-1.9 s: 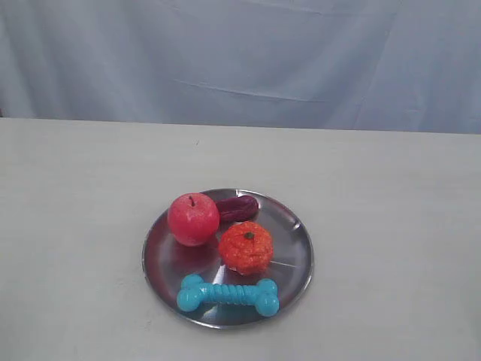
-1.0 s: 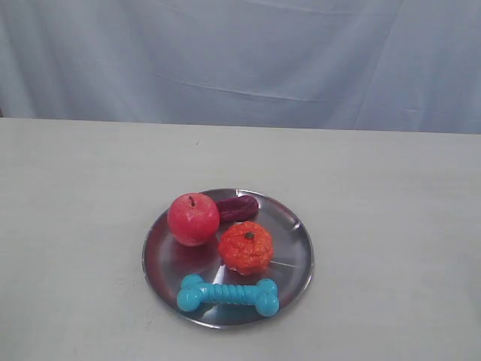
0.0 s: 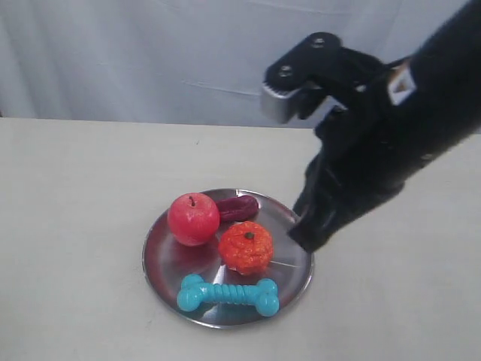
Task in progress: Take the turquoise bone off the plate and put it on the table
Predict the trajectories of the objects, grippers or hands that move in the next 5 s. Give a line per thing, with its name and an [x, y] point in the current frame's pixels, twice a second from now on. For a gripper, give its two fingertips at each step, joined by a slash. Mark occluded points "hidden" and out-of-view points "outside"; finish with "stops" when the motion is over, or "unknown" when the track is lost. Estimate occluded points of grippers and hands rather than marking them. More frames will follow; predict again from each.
turquoise toy bone: [228, 295] [228, 295] [228, 295] [228, 295] [228, 295] [228, 295] [228, 295] [230, 292] [223, 209] [320, 180] [372, 187]
round metal plate: [228, 258] [228, 258] [228, 258] [228, 258] [228, 258] [228, 258] [228, 258] [238, 256] stops
red apple: [193, 219] [193, 219] [193, 219] [193, 219] [193, 219] [193, 219] [193, 219] [206, 214] stops
purple sweet potato: [234, 208] hidden hidden hidden hidden hidden hidden hidden [248, 208] stops
robot's right gripper: [324, 212]/[324, 212] [232, 259]/[232, 259] [233, 280]/[234, 278] [219, 300]/[232, 266] [215, 301]/[228, 268] [216, 313]/[228, 280] [216, 310]/[227, 284] [219, 303]/[227, 284] [210, 217]/[223, 199] [340, 150]/[363, 142] [353, 181]/[376, 176]

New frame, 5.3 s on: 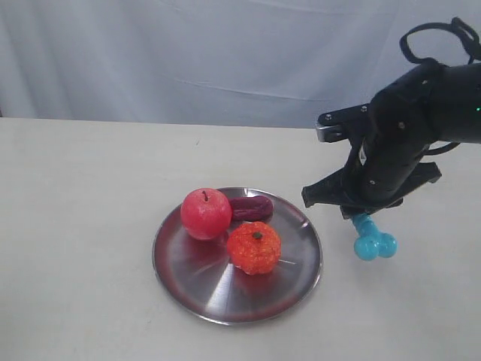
turquoise toy bone: [364, 223] [361, 234] [356, 243] stops
robot's right gripper: [347, 211]/[368, 207] [349, 225]/[369, 222] [341, 238]/[360, 235] [341, 239]/[360, 237] [335, 223]/[378, 217] [386, 190]/[444, 186] outside outside outside outside outside

